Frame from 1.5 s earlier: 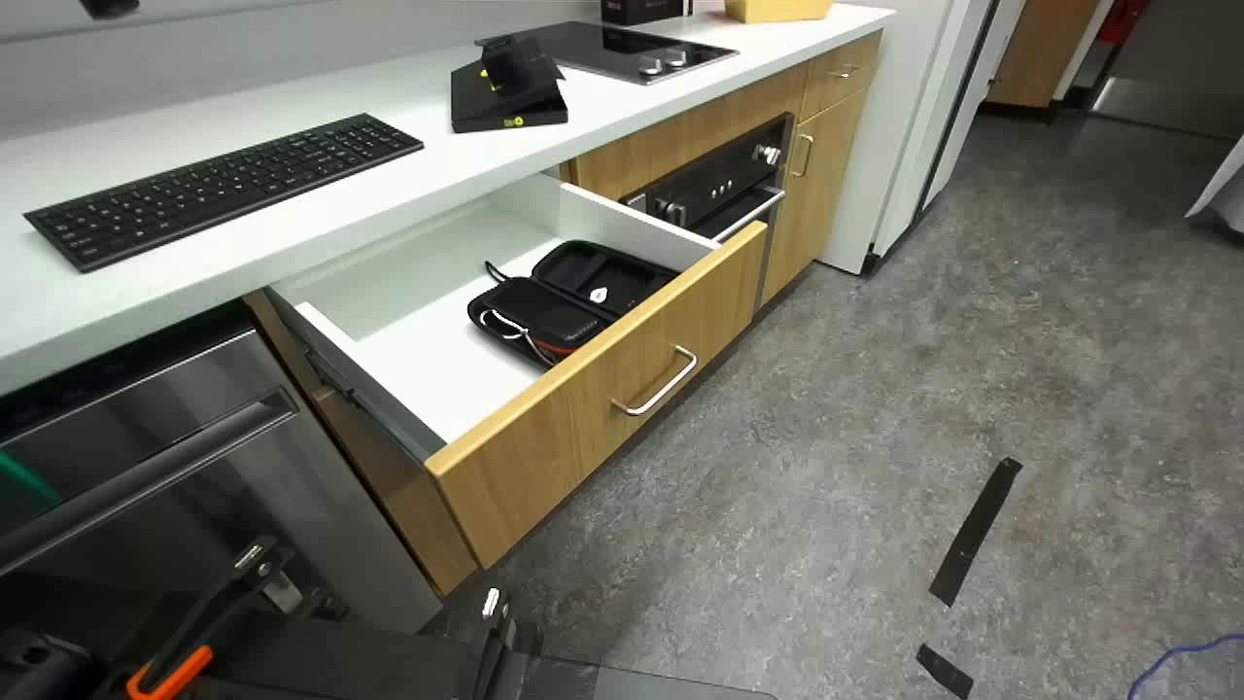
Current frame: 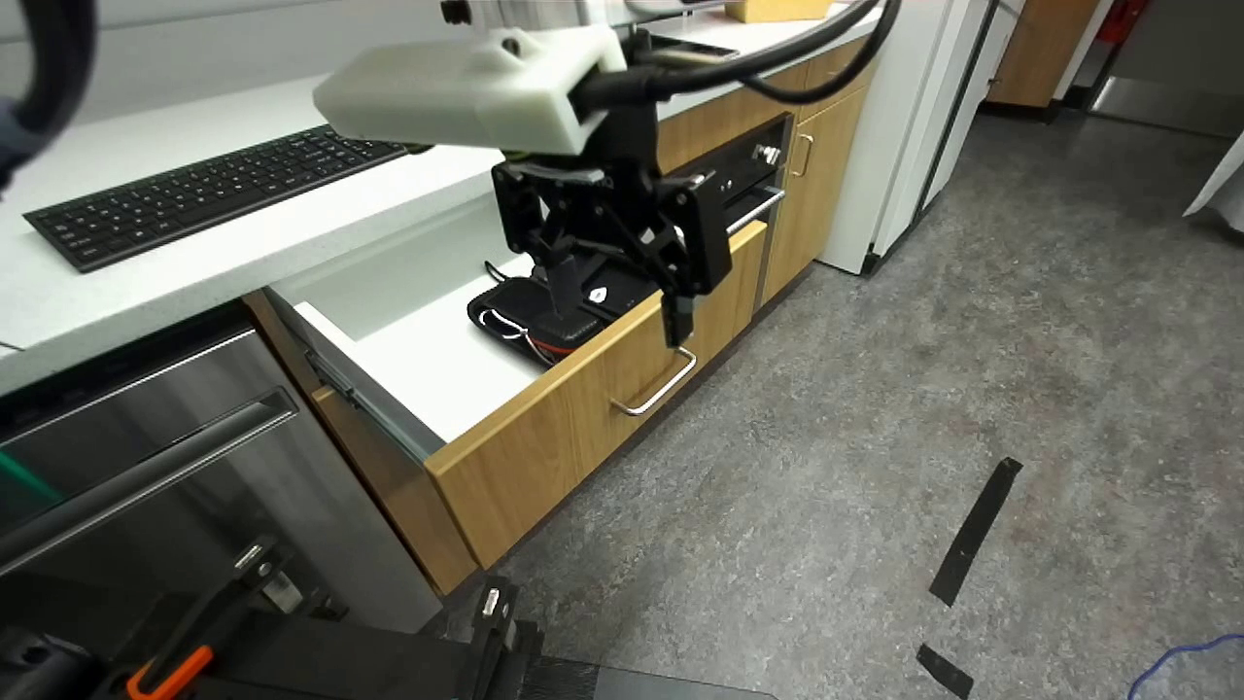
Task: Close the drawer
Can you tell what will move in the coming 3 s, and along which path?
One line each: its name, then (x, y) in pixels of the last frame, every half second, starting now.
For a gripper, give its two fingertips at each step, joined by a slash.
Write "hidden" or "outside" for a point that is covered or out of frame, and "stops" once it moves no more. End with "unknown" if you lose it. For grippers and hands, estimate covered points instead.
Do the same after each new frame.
wooden drawer: (533, 358) (533, 358) (533, 358) (533, 358) (522, 353) (480, 324) (432, 292)
black robot gripper: (566, 311)/(678, 342) (626, 343)/(729, 381) (686, 375)/(780, 419) (730, 388)/(809, 429) (704, 368)/(765, 408) (610, 334)/(664, 366) (506, 297)/(556, 323)

